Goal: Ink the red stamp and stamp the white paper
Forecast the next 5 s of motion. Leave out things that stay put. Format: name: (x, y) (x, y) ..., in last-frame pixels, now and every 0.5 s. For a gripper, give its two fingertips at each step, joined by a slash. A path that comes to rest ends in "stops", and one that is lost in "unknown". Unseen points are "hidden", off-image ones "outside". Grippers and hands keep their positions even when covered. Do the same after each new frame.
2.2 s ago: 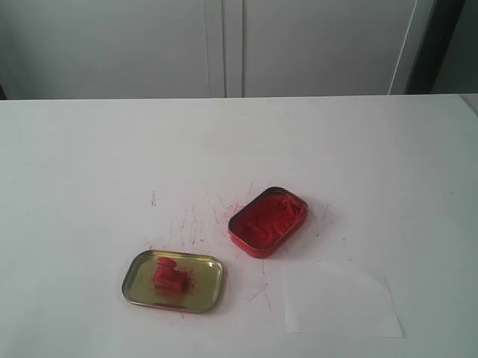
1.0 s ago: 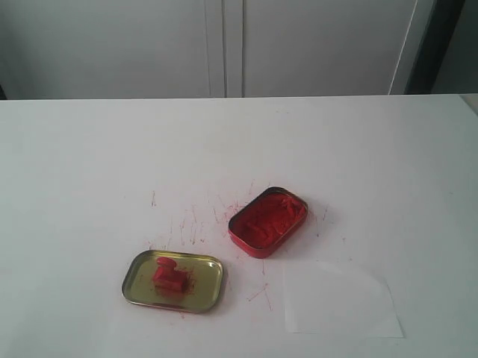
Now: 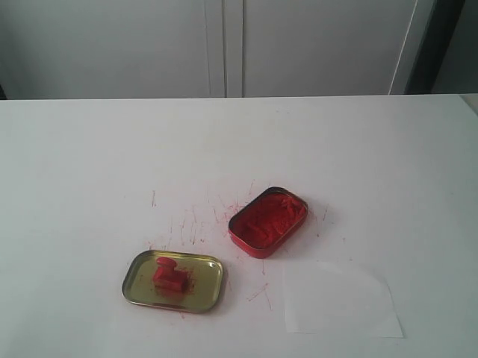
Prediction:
robot's right gripper: outside outside outside (467, 239)/(467, 239) (446, 225)/(446, 225) (388, 215)/(388, 215) (292, 221)/(292, 221) (219, 235)/(219, 235) (171, 243)/(171, 243) (152, 256)/(152, 256) (148, 263)/(156, 237)

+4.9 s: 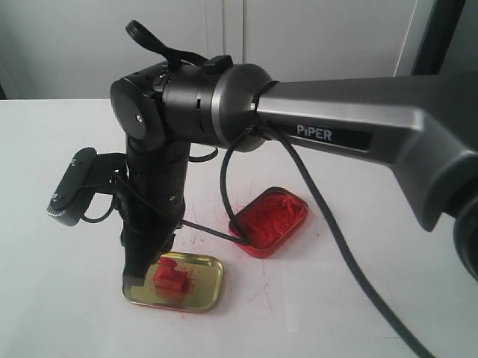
red stamp: (170, 275) (170, 275) (170, 276) (172, 278) (171, 271) (192, 245) (238, 217) (271, 205) (276, 216) (276, 216) (276, 212)
robot's right gripper: (148, 262)/(156, 238) (155, 269)/(161, 243) (163, 286)/(172, 262) (167, 281)/(171, 270) (166, 278)/(171, 269) (182, 252)/(188, 244) (237, 212)/(245, 208) (269, 197)/(277, 194) (273, 221)/(281, 218) (275, 227)/(283, 223) (273, 219)/(281, 216)

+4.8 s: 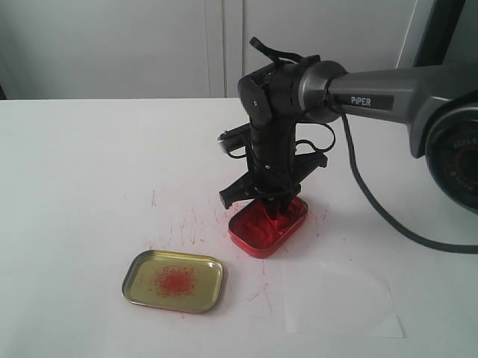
red stamp: (276, 216) (276, 206) (276, 199) (273, 197) (273, 197) (286, 197) (330, 244) (347, 271) (342, 280) (338, 279) (351, 292)
red ink tin: (268, 222) (268, 215) (267, 212) (263, 214) (262, 219) stops
robot's right gripper: (274, 224)/(282, 221) (273, 214)/(281, 211) (271, 200)/(279, 197) (266, 197)/(274, 195) (264, 194)/(272, 192) (275, 185)/(283, 182) (335, 241)/(345, 239) (348, 278)/(359, 277) (338, 273)/(349, 274) (334, 274)/(344, 274) (345, 286)/(355, 285)

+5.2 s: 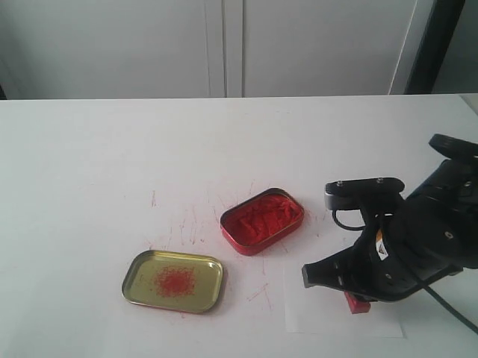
red stamp: (356, 297) (343, 291) (336, 297) (331, 296) (329, 293) (327, 290) (322, 287) (311, 276) (304, 254) (302, 238) (300, 229)
white paper: (341, 300) (341, 300) (340, 299) (337, 295) (334, 292) (331, 288) (325, 286) (315, 284) (308, 283) stops
robot's right gripper: (352, 292)/(362, 291) (340, 288)/(351, 287) (331, 293)/(341, 292) (328, 303)/(338, 302) (325, 301)/(335, 300) (324, 301)/(334, 299) (320, 296)/(331, 296) (301, 276)/(310, 278) (300, 245)/(309, 247) (301, 234)/(310, 236) (301, 234)/(310, 236)

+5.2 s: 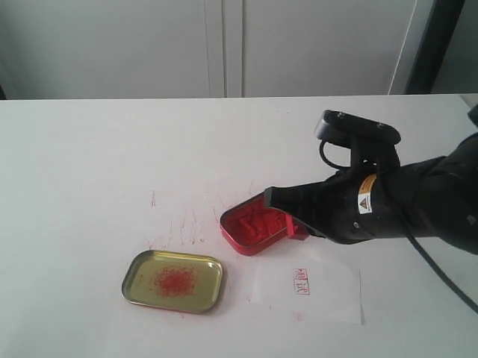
red stamp: (300, 225) (296, 204) (258, 191) (203, 187) (167, 195) (162, 211) (168, 216) (173, 216) stops
robot's right gripper: (297, 220)/(307, 222) (298, 200)/(307, 201) (256, 193)/(263, 197) (192, 180)/(200, 183) (160, 187)/(167, 189) (159, 213)/(165, 213) (156, 209)/(179, 211) (193, 182)/(218, 184) (227, 183)/(227, 183) (248, 194)/(248, 194) (299, 216)/(299, 216)

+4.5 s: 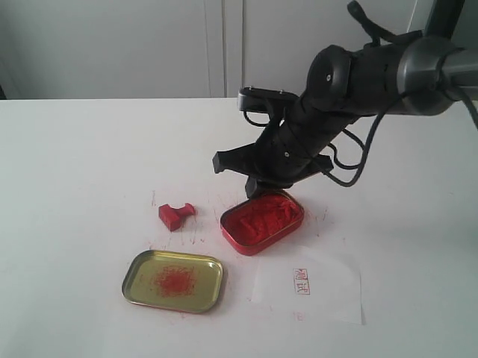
robot's right gripper: (248, 194)/(248, 194) (299, 216)/(299, 216) (361, 241)/(361, 241) (423, 251)/(424, 251) (449, 263)/(449, 263) outside outside outside outside outside outside

